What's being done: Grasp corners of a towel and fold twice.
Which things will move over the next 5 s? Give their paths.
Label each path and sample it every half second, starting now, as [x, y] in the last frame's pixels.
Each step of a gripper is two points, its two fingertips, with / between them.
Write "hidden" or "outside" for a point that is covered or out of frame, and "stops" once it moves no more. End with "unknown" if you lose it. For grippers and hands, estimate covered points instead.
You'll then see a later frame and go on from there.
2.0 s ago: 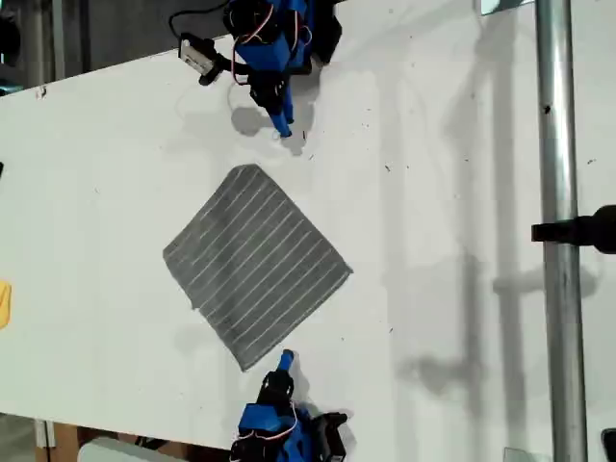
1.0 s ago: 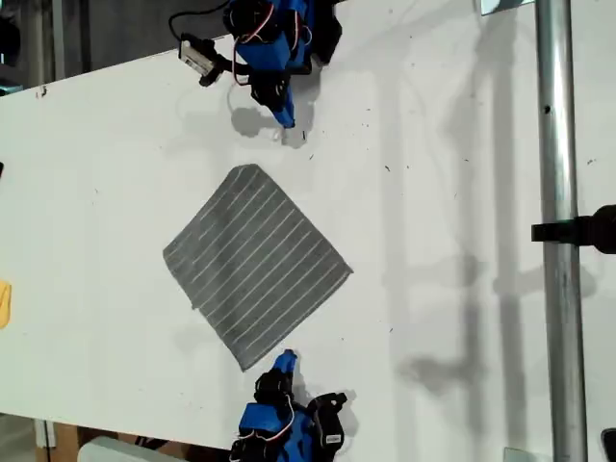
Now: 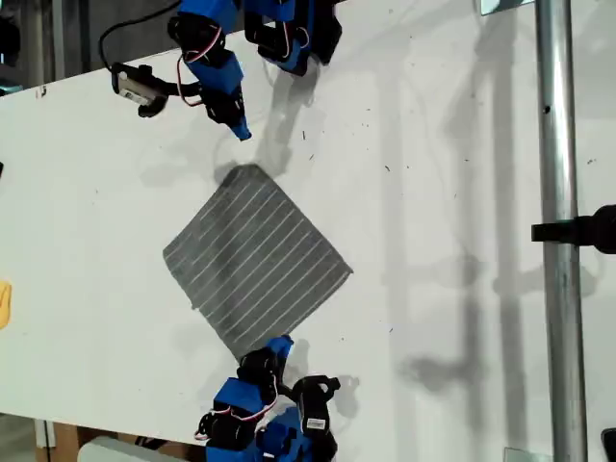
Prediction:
robot's left gripper: [286, 339]/[286, 339] [292, 316]/[292, 316] [293, 316]/[293, 316] [295, 317]/[295, 317] [295, 317]/[295, 317] [298, 312]/[298, 309] [302, 280]/[308, 250] [316, 270]/[323, 243] [328, 266]/[334, 248] [331, 269]/[333, 265] [332, 279]/[332, 277]
robot's right gripper: [243, 129]/[243, 129] [207, 149]/[212, 159] [224, 155]/[241, 179] [231, 160]/[248, 182] [237, 163]/[243, 170] [240, 176]/[240, 177] stops

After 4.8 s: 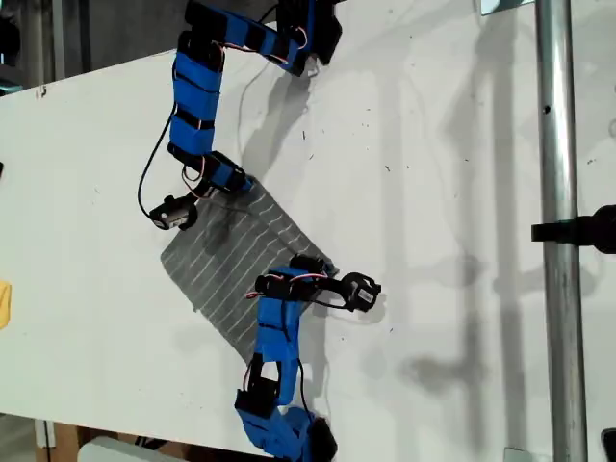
gray striped towel: [247, 266] [251, 264] [251, 264] [249, 263] [247, 264] [244, 265] [248, 267] [288, 267] [299, 267] [272, 261] [257, 260]
robot's left gripper: [333, 276]/[333, 275] [325, 287]/[334, 257] [332, 285]/[342, 256] [328, 287]/[335, 264] [320, 284]/[328, 255] [323, 276]/[324, 270] [321, 286]/[321, 285] [355, 316]/[355, 315] [359, 344]/[359, 344] [285, 333]/[285, 333] [256, 339]/[257, 338]
robot's right gripper: [239, 181]/[239, 181] [240, 179]/[240, 179] [238, 180]/[238, 180] [241, 177]/[241, 177] [239, 177]/[239, 177] [237, 177]/[237, 177] [244, 179]/[245, 179] [316, 178]/[316, 178] [330, 175]/[331, 176] [236, 189]/[236, 189] [203, 191]/[203, 191]

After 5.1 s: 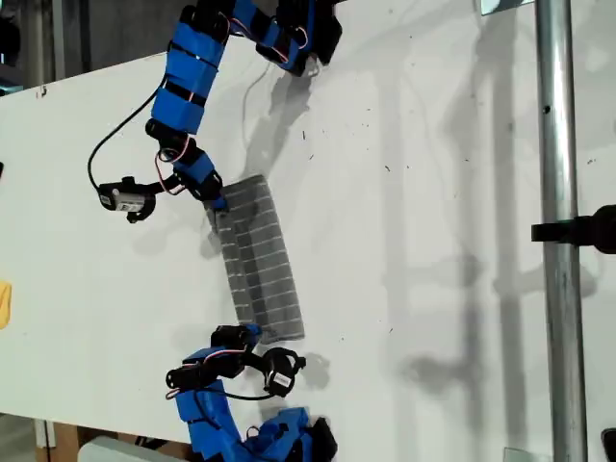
gray striped towel: [256, 260] [262, 258] [264, 258] [258, 231] [255, 216] [255, 216] [254, 212] [252, 197] [251, 188] stops
robot's left gripper: [260, 339]/[260, 338] [285, 328]/[285, 328] [292, 335]/[293, 334] [285, 370]/[286, 333] [291, 385]/[284, 351] [297, 378]/[291, 348] stops
robot's right gripper: [209, 189]/[209, 189] [242, 179]/[242, 180] [252, 180]/[252, 181] [247, 149]/[257, 176] [226, 112]/[229, 145] [236, 131]/[240, 160] [239, 140]/[242, 160] [224, 130]/[224, 130] [230, 115]/[230, 115] [233, 102]/[231, 130] [215, 86]/[209, 118]

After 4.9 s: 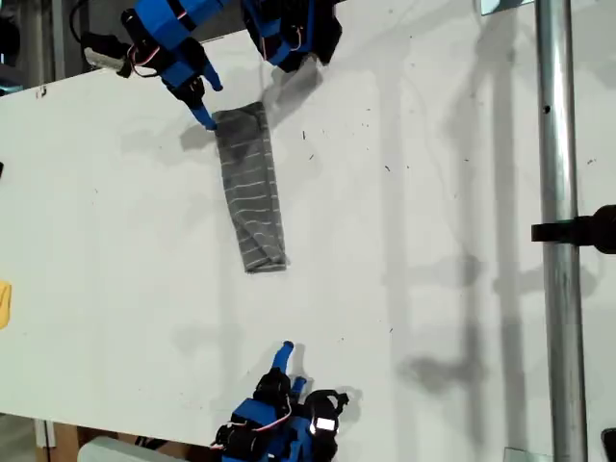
gray striped towel: [250, 186] [250, 186] [250, 186] [250, 186] [267, 199] [288, 216] [304, 226] [313, 226] [322, 226] stops
robot's left gripper: [300, 376]/[293, 348] [299, 376]/[294, 349] [299, 375]/[294, 348] [302, 376]/[298, 348] [302, 376]/[299, 348] [302, 375]/[298, 347] [303, 376]/[299, 348] [303, 375]/[299, 348] [302, 375]/[297, 347] [301, 370]/[295, 343] [298, 352]/[291, 339]
robot's right gripper: [217, 85]/[211, 115] [210, 83]/[205, 123] [205, 73]/[200, 114] [230, 90]/[224, 126] [246, 106]/[246, 140] [265, 168]/[265, 171] [283, 135]/[284, 136] [283, 176]/[283, 177] [304, 207]/[309, 224] [217, 181]/[214, 207] [261, 128]/[261, 128]

